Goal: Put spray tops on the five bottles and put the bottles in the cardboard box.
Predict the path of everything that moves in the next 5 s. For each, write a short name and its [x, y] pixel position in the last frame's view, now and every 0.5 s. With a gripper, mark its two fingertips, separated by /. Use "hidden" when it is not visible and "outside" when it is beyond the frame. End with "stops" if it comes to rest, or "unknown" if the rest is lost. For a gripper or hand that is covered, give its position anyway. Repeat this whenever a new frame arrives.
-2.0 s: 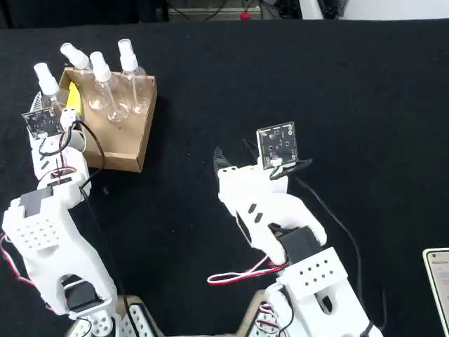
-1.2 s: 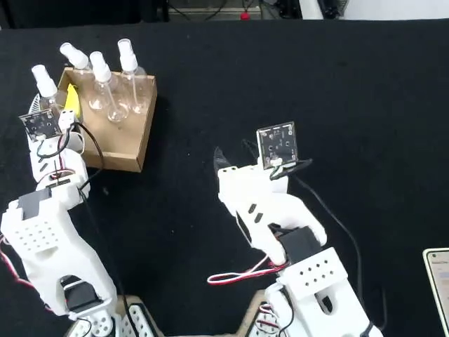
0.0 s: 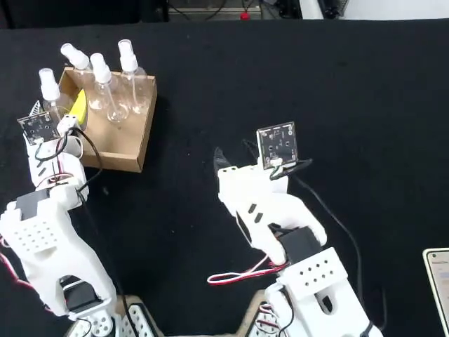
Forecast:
left gripper: [39, 100]/[83, 89] [34, 96]/[80, 84] [30, 100]/[76, 85] [25, 111]/[72, 97] [19, 123]/[68, 111] [25, 166]/[64, 157] [36, 196]/[64, 188] [44, 186]/[73, 173] [49, 188]/[80, 173] [49, 189]/[75, 176] [53, 187]/[74, 177]
right gripper: [217, 147]/[243, 140] [217, 147]/[243, 140] [217, 147]/[243, 140] [218, 149]/[243, 141] [218, 151]/[243, 143] [217, 154]/[242, 146] stops

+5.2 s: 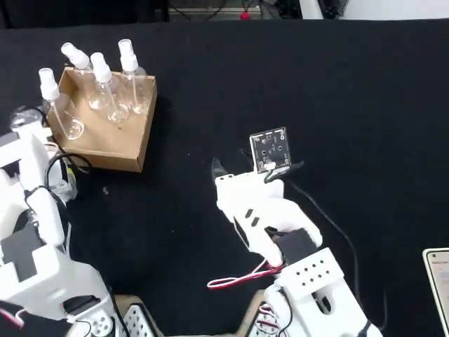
white spray top with tube: [63, 201] [94, 191] [169, 199] [208, 210] [215, 213] stops
left gripper: [55, 185]/[74, 176] [89, 176]/[105, 172] [179, 180]/[195, 181] [213, 189]/[240, 197] [133, 165]/[167, 170] [46, 197]/[86, 190] [28, 229]/[70, 219] [25, 237]/[66, 229] [25, 239]/[61, 234] [27, 240]/[68, 237] [27, 242]/[63, 239]
right gripper: [215, 157]/[241, 149] [233, 154]/[258, 148] [287, 146]/[314, 147] [298, 151]/[326, 152] [271, 155]/[298, 153] [254, 159]/[281, 156] [243, 163]/[271, 159] stops

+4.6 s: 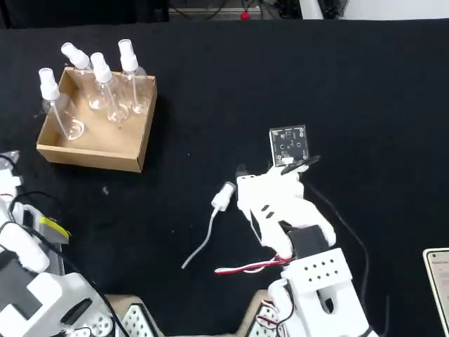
white spray top with tube: [215, 213] [215, 213] [215, 213] [215, 213] [215, 213] [215, 214] [214, 215] [248, 204] hidden [279, 192] [278, 191]
clear plastic bottle: [44, 243] [44, 243] [56, 229] [68, 234] stops
left gripper: [27, 240]/[70, 237] [27, 242]/[61, 239] [37, 216]/[70, 209] [46, 220]/[77, 209] stops
right gripper: [241, 164]/[269, 159] [241, 164]/[269, 159] [220, 164]/[247, 157] [208, 180]/[238, 175] [207, 186]/[237, 185] [211, 194]/[236, 197] [215, 194]/[232, 197] [237, 185]/[252, 181] [257, 179]/[270, 171] [261, 182]/[274, 173] [261, 181]/[273, 172]

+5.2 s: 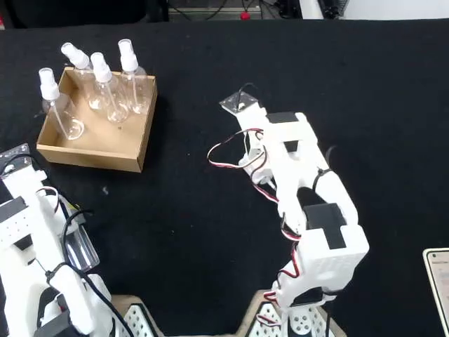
white spray top with tube: [277, 191] [280, 177] [283, 132] [276, 87] [226, 55] [181, 41] [159, 39] [152, 41] [154, 45] [152, 57] [152, 86]
clear plastic bottle: [71, 236] [71, 226] [91, 197] [134, 175] [151, 172] [153, 165] [162, 159] [167, 159] stops
left gripper: [48, 222]/[79, 211] [49, 209]/[82, 199] [74, 175]/[109, 172] [117, 157]/[155, 161] [131, 156]/[170, 161] [133, 145]/[173, 151] [143, 138]/[181, 145] [147, 139]/[186, 147] stops
right gripper: [260, 180]/[272, 171] [262, 161]/[275, 152] [270, 106]/[286, 101] [275, 56]/[294, 57] [222, 22]/[244, 24] [169, 10]/[192, 8] [143, 11]/[167, 4] [134, 13]/[158, 4] [134, 15]/[158, 5] [131, 30]/[154, 19] [134, 71]/[157, 58]

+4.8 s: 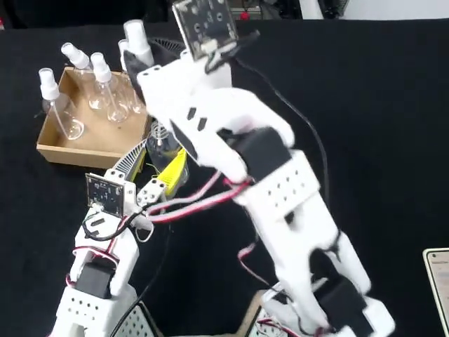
white spray top with tube: [147, 70] [159, 109] [162, 120] [163, 132] [161, 135] [148, 132] [103, 120] [88, 113] [95, 109] [102, 105] [103, 107]
clear plastic bottle: [167, 159] [167, 159] [167, 159] [167, 159] [166, 158] [155, 154] [116, 133] [102, 125] [106, 124] [110, 122] [111, 123]
left gripper: [147, 139]/[186, 147] [148, 139]/[186, 147] [149, 139]/[186, 147] [149, 139]/[186, 147] [147, 140]/[185, 146] [135, 137]/[173, 143] [90, 125]/[131, 122] [75, 118]/[117, 113] [83, 116]/[122, 112] [91, 114]/[127, 110] [93, 116]/[128, 112]
right gripper: [126, 52]/[149, 39] [145, 98]/[168, 86] [149, 112]/[171, 99] [151, 129]/[175, 112] [153, 139]/[179, 127] [208, 119]/[232, 112] [226, 149]/[247, 141] [225, 163]/[243, 155] [224, 162]/[240, 156] stops

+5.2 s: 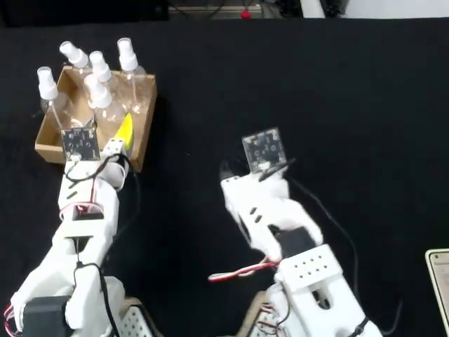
white spray top with tube: [104, 107] [102, 103] [103, 104] [106, 109] [110, 114] [110, 114] [110, 114] [110, 114] [113, 116] [116, 122] [114, 124]
clear plastic bottle: [112, 123] [111, 119] [111, 120] [114, 125] [117, 129] [117, 129] [117, 129] [117, 129] [119, 131] [121, 135] [118, 137]
left gripper: [94, 117]/[129, 113] [92, 112]/[128, 107] [92, 113]/[128, 108] [95, 118]/[130, 114] [100, 122]/[133, 119] [100, 122]/[133, 119] [100, 122]/[133, 119] [100, 122]/[133, 119] [100, 122]/[135, 120] [102, 122]/[142, 120] [99, 116]/[141, 116]

